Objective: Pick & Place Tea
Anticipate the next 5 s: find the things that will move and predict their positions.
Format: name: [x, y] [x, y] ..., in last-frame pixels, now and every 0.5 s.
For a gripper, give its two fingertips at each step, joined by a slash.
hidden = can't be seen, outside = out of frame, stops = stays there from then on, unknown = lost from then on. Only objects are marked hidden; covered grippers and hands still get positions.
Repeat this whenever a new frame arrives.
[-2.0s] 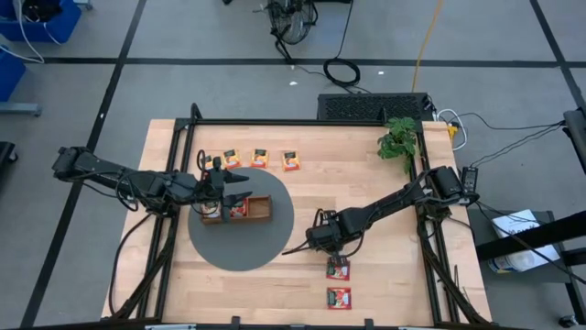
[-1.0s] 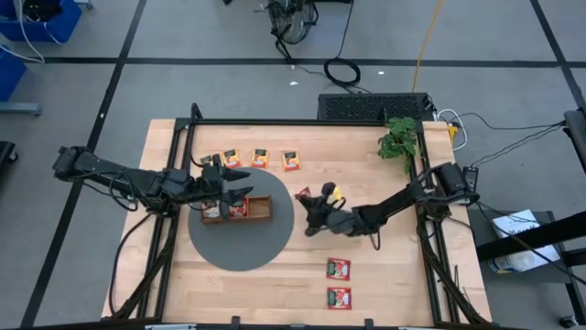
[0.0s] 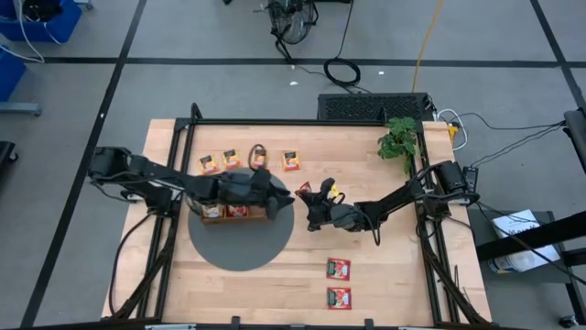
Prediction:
red tea bag: [305, 191] [303, 195] [302, 198] [301, 198] [301, 198] [301, 198] hidden hidden hidden hidden [241, 204]
robot's left gripper: [292, 193]/[296, 200] [295, 195]/[297, 208] [296, 194]/[297, 207] [299, 194]/[299, 207] [296, 197]/[297, 210] [296, 197]/[296, 210] [297, 200]/[297, 205] [294, 200]/[294, 200] [256, 209]/[256, 209] [234, 212]/[234, 212] [229, 213]/[229, 213]
robot's right gripper: [298, 192]/[298, 192] [296, 197]/[296, 197] [294, 201]/[294, 201] stops

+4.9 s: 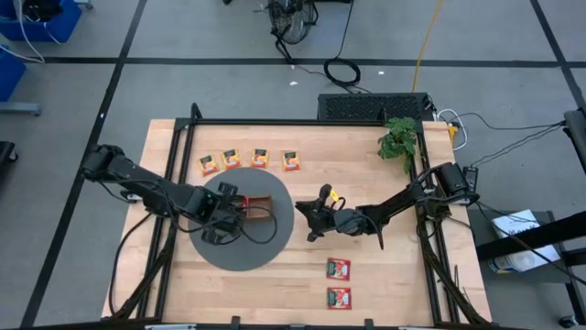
robot's left gripper: [230, 213]/[230, 213] [231, 212]/[231, 213] [232, 203]/[233, 212] [229, 212]/[229, 225] [240, 216]/[241, 229] [242, 234]/[243, 247] [239, 220]/[240, 232] [237, 219]/[239, 232] [229, 222]/[232, 235] [225, 229]/[226, 238] [231, 220]/[233, 228]

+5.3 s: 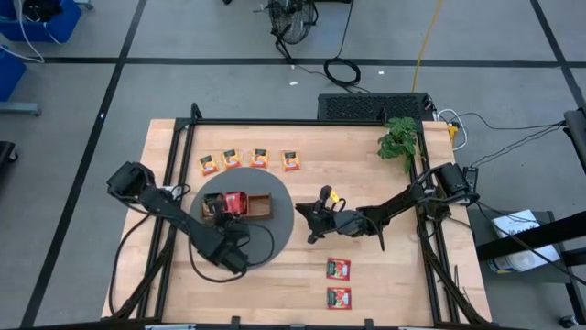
red tea bag: [233, 204] [233, 204] [234, 203] [233, 201] [233, 201] [233, 202] [235, 202] [238, 203] [241, 203] [244, 203] [248, 203]
robot's left gripper: [229, 215]/[231, 223] [230, 216]/[232, 224] [237, 208]/[239, 216] [228, 202]/[230, 209] [241, 207]/[243, 215] [241, 209]/[244, 217] [235, 208]/[238, 215] [236, 208]/[236, 208] [235, 212]/[235, 212] [239, 210]/[239, 210] [246, 212]/[246, 212]

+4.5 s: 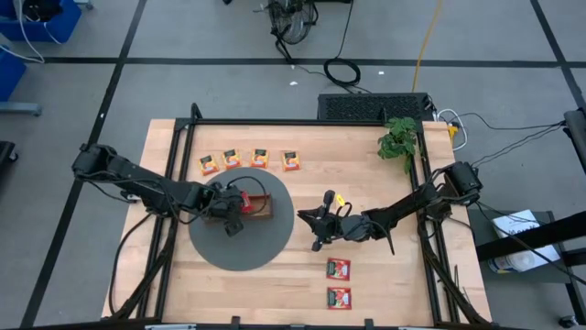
red tea bag: [244, 203] [248, 203] [255, 202] stops
robot's left gripper: [239, 210]/[239, 210] [246, 212]/[246, 212] [255, 198]/[255, 198] [252, 208]/[252, 208] [251, 208]/[254, 214] [252, 203]/[256, 208] [253, 202]/[256, 206] [247, 194]/[251, 198] [251, 198]/[255, 201] [254, 201]/[254, 202] [245, 205]/[245, 205]

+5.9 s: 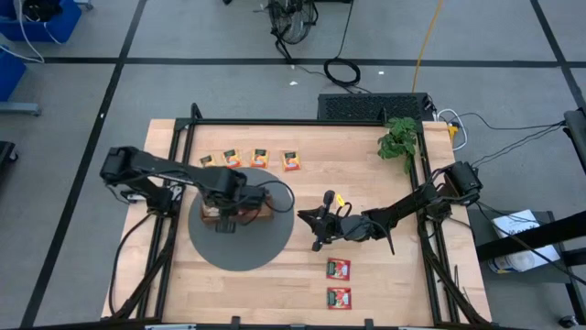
red tea bag: [249, 206] [244, 206] [242, 206] [240, 206] stops
robot's left gripper: [230, 209]/[230, 209] [230, 208]/[230, 208] [233, 205]/[234, 206] [239, 195]/[241, 207] [253, 178]/[250, 197] [229, 164]/[228, 183] stops
robot's right gripper: [296, 212]/[296, 211] [296, 212]/[296, 211] [296, 212]/[296, 211] [296, 212]/[297, 211] [314, 231]/[315, 227] [332, 292]/[329, 271] [342, 277]/[340, 259] [345, 274]/[347, 257] [351, 276]/[352, 260] [351, 276]/[352, 257] [349, 268]/[351, 251]

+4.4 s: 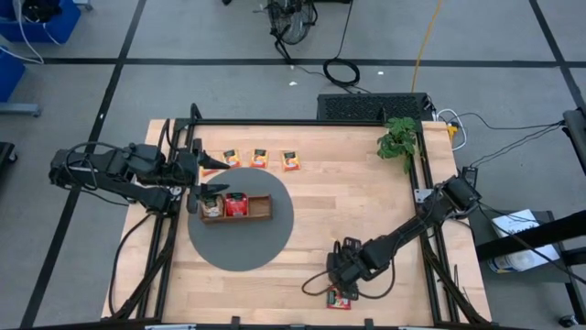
red tea bag: hidden [338, 269] hidden hidden [305, 214] [285, 200] [282, 195] [282, 195] [275, 197] [258, 203] [244, 207]
robot's left gripper: [233, 166]/[232, 185] [233, 166]/[232, 185] [233, 166]/[232, 185] [233, 166]/[232, 185] [234, 164]/[233, 182] [257, 179]/[257, 196] [275, 189]/[281, 202] [281, 188]/[287, 199] [283, 193]/[283, 194] [262, 195]/[262, 195] [240, 206]/[240, 206]
robot's right gripper: [350, 278]/[352, 259] [349, 269]/[352, 251] [351, 262]/[352, 255] [338, 237]/[338, 237] [299, 209]/[299, 209] [282, 193]/[282, 193] [280, 190]/[280, 190] [280, 190]/[280, 190] [281, 191]/[281, 191] [282, 207]/[285, 196] [290, 209]/[295, 194]

